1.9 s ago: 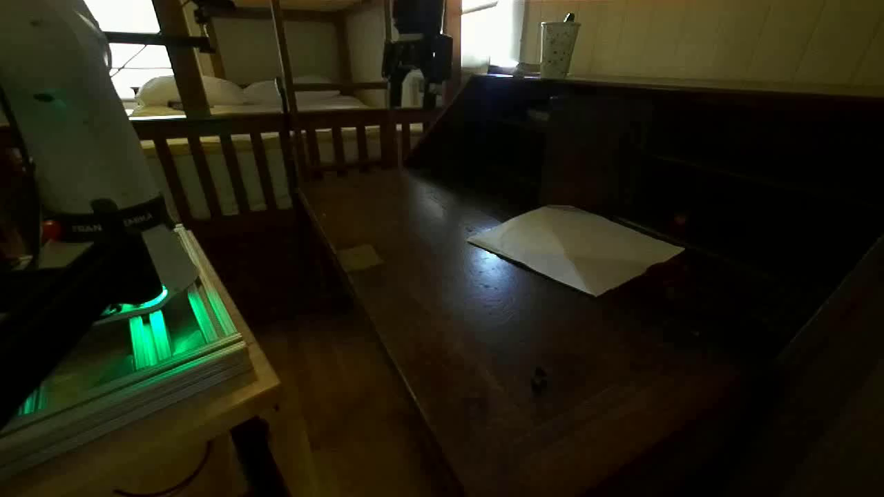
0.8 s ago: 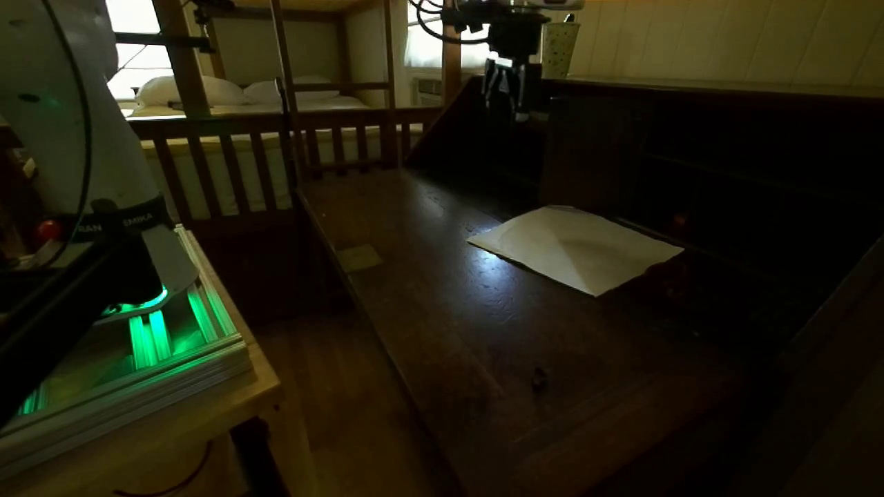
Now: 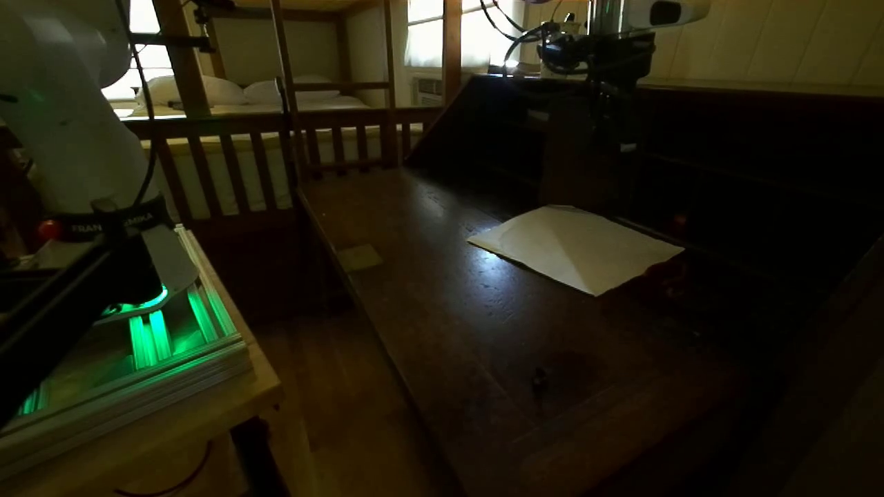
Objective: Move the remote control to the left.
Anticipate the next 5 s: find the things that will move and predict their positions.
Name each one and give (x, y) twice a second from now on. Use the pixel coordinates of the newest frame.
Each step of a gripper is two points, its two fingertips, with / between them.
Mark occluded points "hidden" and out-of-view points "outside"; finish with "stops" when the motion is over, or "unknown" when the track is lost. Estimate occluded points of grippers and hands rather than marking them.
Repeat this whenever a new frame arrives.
gripper: (623, 167)/(602, 151) (703, 193)/(688, 174) (779, 231)/(776, 222) (797, 270)/(797, 270) (798, 291)/(798, 291) (812, 301)/(812, 300) (810, 303)/(810, 303) (767, 296)/(766, 296) (711, 290)/(711, 290) (747, 247)/(747, 247) (773, 282)/(773, 281)

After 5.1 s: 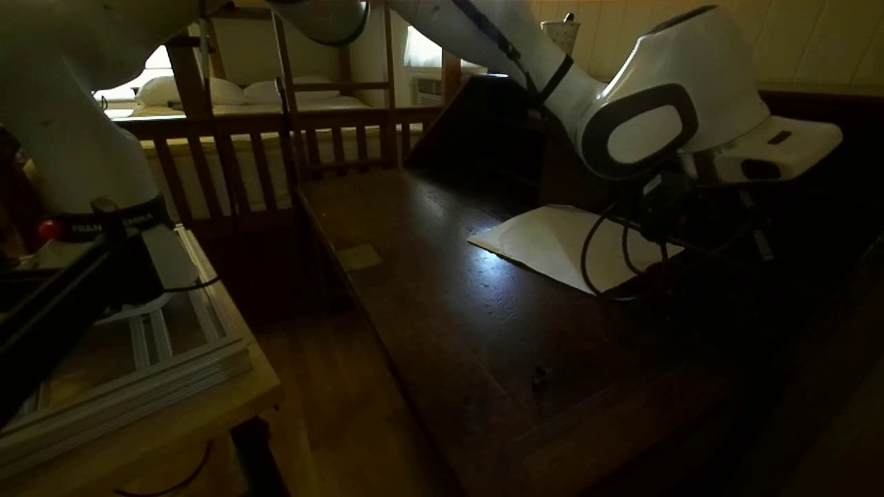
black remote control: (718, 298) (718, 298) (713, 299) (693, 302) (671, 302) (671, 302) (671, 302) (671, 301) (671, 295) (671, 290) (635, 235)
gripper: (775, 287)/(775, 287) (776, 310)/(776, 310) (768, 325)/(767, 325) (683, 310)/(683, 310) (649, 299)/(647, 294) (680, 260)/(680, 238) (623, 266)/(643, 241) (619, 291)/(639, 264) (628, 305)/(643, 283) (633, 304)/(643, 284) (608, 244)/(604, 225)

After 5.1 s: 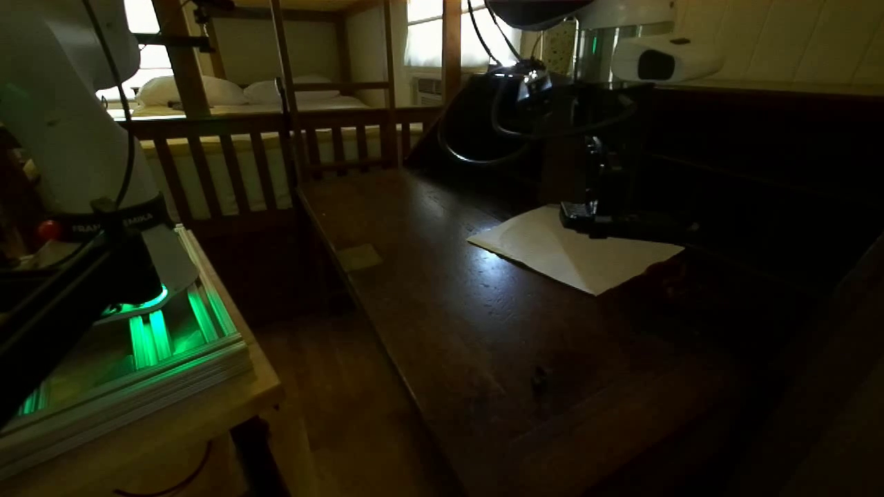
black remote control: (628, 226) (534, 190) (518, 188) (494, 175) (475, 176) (470, 195) (463, 202) stops
gripper: (599, 239)/(593, 220) (516, 210)/(503, 191) (504, 209)/(490, 191) (484, 184)/(462, 176) (481, 188)/(454, 183) (484, 210)/(456, 207) (474, 210)/(448, 209) (480, 216)/(454, 216) (491, 208)/(454, 207) (533, 139)/(482, 138) (564, 43)/(495, 55)

